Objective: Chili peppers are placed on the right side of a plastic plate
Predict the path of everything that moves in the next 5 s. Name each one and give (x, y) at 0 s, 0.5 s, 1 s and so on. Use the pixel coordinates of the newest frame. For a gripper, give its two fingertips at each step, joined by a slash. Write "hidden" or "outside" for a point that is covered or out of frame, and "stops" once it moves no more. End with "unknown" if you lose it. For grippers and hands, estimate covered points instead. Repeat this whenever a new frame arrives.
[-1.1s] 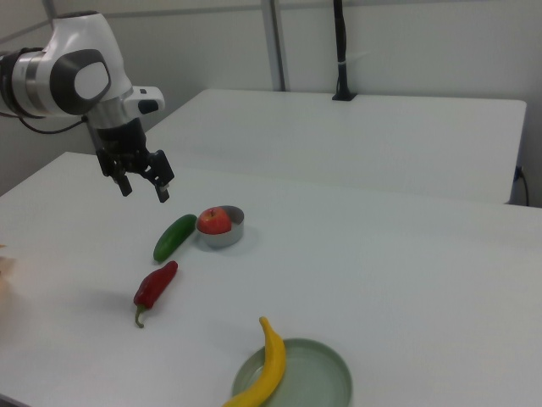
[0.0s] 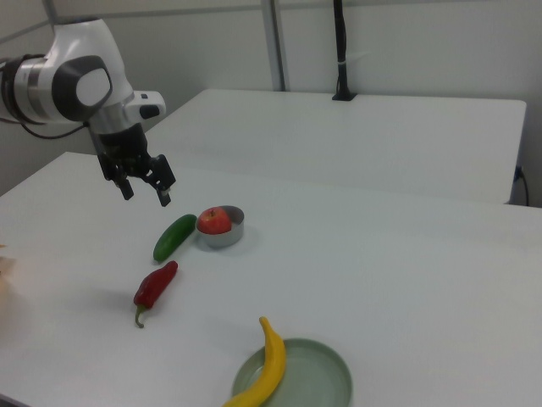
red chili pepper: (154, 287) (154, 287) (154, 287) (154, 286) (154, 285) (154, 282) (157, 274) (180, 256) (215, 249) (260, 252) (291, 295)
gripper: (165, 203)/(131, 198) (159, 232)/(125, 227) (163, 265)/(130, 259) (166, 278)/(134, 273) (162, 291)/(139, 288) (159, 288)/(145, 287) (161, 280)/(147, 278) (182, 263)/(168, 261) (216, 246)/(203, 243) (268, 258)/(252, 256) (315, 302)/(295, 302)

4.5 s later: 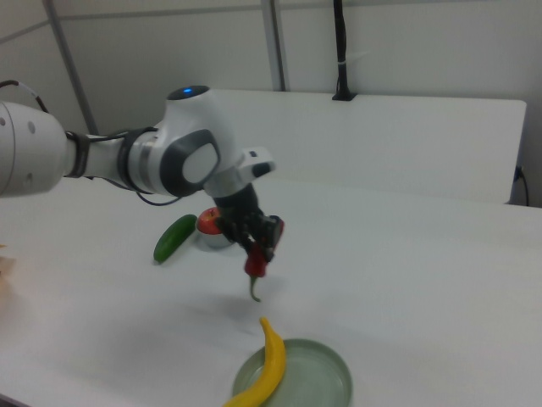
red chili pepper: (262, 252) (292, 296) (323, 341) (350, 379) (362, 387) (374, 395) stops
gripper: (270, 259)/(254, 257) (317, 304)/(296, 303) (350, 347)/(326, 346) (367, 388)/(342, 385) outside outside/(348, 405) (397, 391)/(341, 383) (356, 303)/(313, 290) (273, 230)/(240, 219) (197, 208)/(165, 200) (167, 205)/(134, 199)

